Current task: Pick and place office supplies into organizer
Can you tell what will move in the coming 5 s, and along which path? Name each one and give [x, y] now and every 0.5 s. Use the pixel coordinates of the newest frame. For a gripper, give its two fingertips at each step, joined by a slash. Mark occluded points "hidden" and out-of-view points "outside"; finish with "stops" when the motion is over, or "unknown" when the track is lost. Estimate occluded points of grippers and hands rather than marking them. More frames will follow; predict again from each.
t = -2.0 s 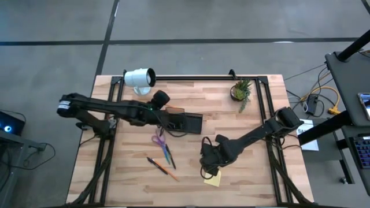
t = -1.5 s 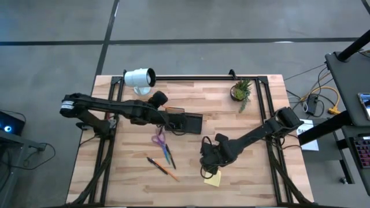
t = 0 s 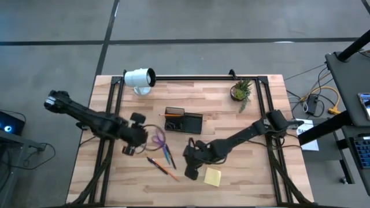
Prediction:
robot's left gripper: [146, 134]/[144, 139] [146, 157]/[145, 161] [146, 164]/[144, 168] [152, 164]/[151, 168] [155, 166]/[154, 171] [154, 163]/[153, 168] [155, 160]/[154, 164] [155, 157]/[154, 162] stops
robot's right gripper: [187, 163]/[187, 163] [179, 162]/[179, 161] [175, 181]/[176, 174] [173, 181]/[174, 175] [182, 183]/[182, 179] [182, 180]/[182, 178] [180, 176]/[180, 175] [179, 177]/[180, 175] [182, 177]/[182, 175] stops

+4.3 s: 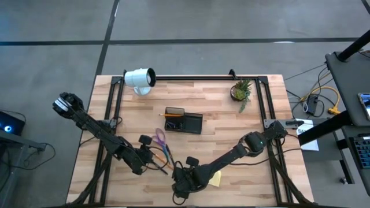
orange pencil: [165, 164] [161, 168] [162, 165] [163, 164] [163, 153] [162, 132] [162, 112] [163, 105] [166, 107] [169, 109] [170, 110]
robot's left gripper: [155, 156]/[154, 160] [154, 155]/[153, 159] [154, 156]/[153, 160] [154, 158]/[152, 162] [154, 159]/[154, 160] [153, 154]/[153, 154] [150, 111]/[150, 111] [147, 101]/[147, 101] [157, 106]/[157, 106] [155, 103]/[153, 109] [142, 134]/[140, 138]
robot's right gripper: [182, 176]/[182, 175] [182, 174]/[182, 174] [182, 174]/[182, 174] [182, 174]/[182, 174] [182, 174]/[182, 174] [184, 173]/[184, 173] [201, 165]/[201, 165] [200, 163]/[200, 163] [198, 159]/[198, 159] [194, 159]/[194, 159] [180, 158]/[180, 158]

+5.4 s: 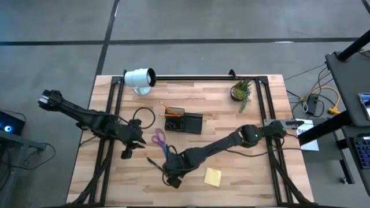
black pen: [171, 157] [171, 155] [173, 154] [176, 151] stops
robot's left gripper: [146, 143]/[145, 147] [146, 144]/[145, 147] [146, 143]/[145, 146] [156, 145]/[155, 149] [158, 147]/[157, 150] [158, 146]/[157, 149] [158, 146]/[157, 149] [160, 141]/[159, 144] [165, 140]/[164, 143] [168, 141]/[166, 145] [170, 142]/[168, 145]
robot's right gripper: [178, 171]/[178, 171] [173, 169]/[176, 165] [183, 158]/[184, 156] [186, 164]/[187, 162] [184, 164]/[184, 164] [183, 158]/[183, 158] stops

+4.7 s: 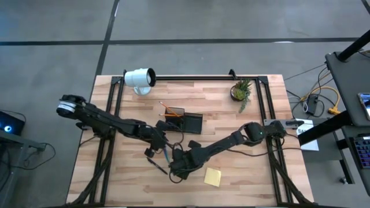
black pen: [175, 150] [175, 150] [174, 143] [167, 118] [175, 117] hidden hidden [172, 113] stops
robot's left gripper: [169, 141]/[167, 145] [169, 143]/[168, 144] [167, 136]/[166, 136] [158, 106]/[158, 107] [161, 101]/[161, 101] [164, 105]/[164, 105] [168, 112]/[166, 114] [159, 109]/[157, 116] [147, 136]/[145, 143] [148, 153]/[146, 160] [150, 156]/[148, 162]
robot's right gripper: [185, 159]/[185, 159] [185, 159]/[185, 159] [186, 157]/[186, 157] [193, 150]/[193, 150] [192, 147]/[192, 147] [193, 147]/[194, 147] [194, 148]/[194, 148] [192, 150]/[192, 150] [168, 157]/[168, 157] [161, 169]/[162, 164] [164, 177]/[165, 172]

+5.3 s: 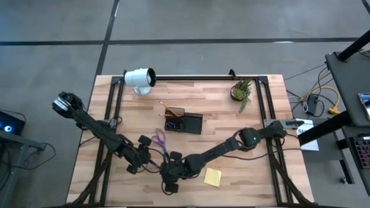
black pen: [157, 166] [157, 166] [158, 165] [158, 165] [158, 164] [158, 163] [156, 159] [151, 150] [150, 149] [150, 149] [154, 151]
robot's left gripper: [151, 157]/[148, 163] [152, 157]/[149, 163] [152, 157]/[149, 163] [151, 158]/[149, 162] [151, 157]/[149, 160] [150, 156]/[148, 160] [149, 156]/[149, 157] [147, 137]/[147, 137] [144, 139]/[144, 140] [143, 140]/[143, 141] [145, 141]/[144, 145]
robot's right gripper: [165, 175]/[166, 170] [166, 173]/[167, 171] [167, 170]/[167, 169] [167, 169]/[167, 169] [167, 169]/[167, 169] [167, 169]/[167, 169] [166, 169]/[166, 169] [181, 159]/[181, 159] [171, 163]/[171, 163] [159, 155]/[159, 154] [159, 154]/[160, 151]

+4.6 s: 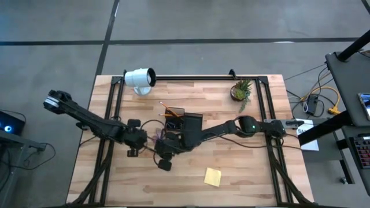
black pen: [150, 149] [154, 151] [155, 152] [155, 152] [155, 152] [157, 153] [159, 154] [160, 155] stops
robot's left gripper: [143, 139]/[143, 141] [146, 142]/[146, 146] [152, 146]/[152, 147] [156, 148]/[156, 148] [148, 146]/[148, 147] [145, 146]/[144, 151] [149, 150]/[148, 151] [152, 151]/[152, 152] [154, 152]/[154, 152] stops
robot's right gripper: [160, 154]/[160, 152] [159, 154]/[161, 151] [163, 157]/[163, 154] [162, 155]/[162, 153] [163, 157]/[163, 154] [163, 158]/[163, 154] [166, 162]/[166, 158] [168, 163]/[168, 160] [169, 158]/[170, 154] [167, 157]/[168, 153] [168, 155]/[168, 154]

